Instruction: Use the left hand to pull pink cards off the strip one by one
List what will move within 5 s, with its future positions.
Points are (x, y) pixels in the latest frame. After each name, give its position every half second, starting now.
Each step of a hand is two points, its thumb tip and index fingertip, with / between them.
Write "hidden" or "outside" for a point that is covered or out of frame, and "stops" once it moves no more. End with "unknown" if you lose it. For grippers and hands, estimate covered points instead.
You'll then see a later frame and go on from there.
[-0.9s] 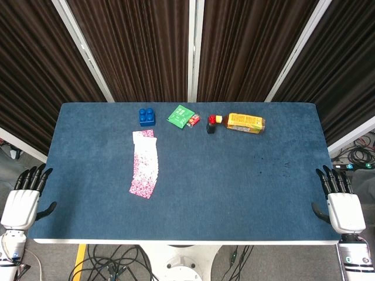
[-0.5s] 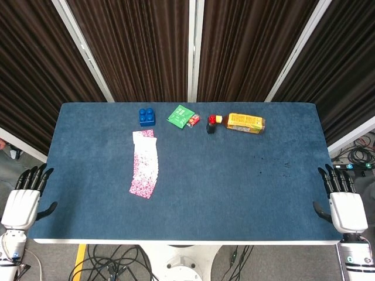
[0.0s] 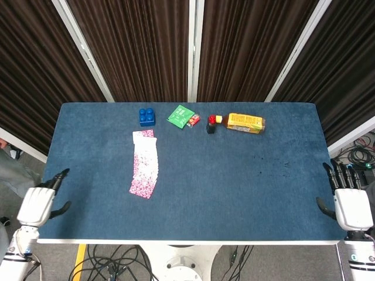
pink patterned card: (141, 189) (141, 189) (141, 189) (141, 189) (137, 189) (125, 189) (110, 187) (101, 185) stops
left robot hand: (70, 202)/(69, 169) (105, 210)/(117, 188) (125, 212)/(139, 193) (128, 210)/(144, 190) (126, 209)/(142, 188) (116, 209)/(131, 188) (102, 209)/(115, 187) (100, 202)/(111, 179) (121, 208)/(136, 188) (123, 207)/(137, 186) (126, 213)/(142, 193)
right robot hand: (318, 198)/(324, 163) (316, 197)/(323, 162) (310, 199)/(315, 165) (310, 199)/(316, 166) (309, 199)/(315, 166) (307, 200)/(312, 166) (305, 201)/(309, 167) (304, 200)/(308, 166) (301, 198)/(305, 164) stops

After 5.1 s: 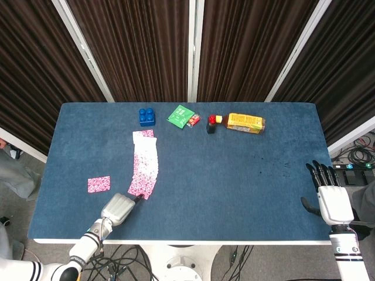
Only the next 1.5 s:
pink patterned card: (139, 190) (142, 191) (143, 194) (146, 205)
left robot hand: (127, 214)/(143, 195) (127, 208)/(142, 187) (125, 213)/(140, 192) (128, 222)/(144, 203)

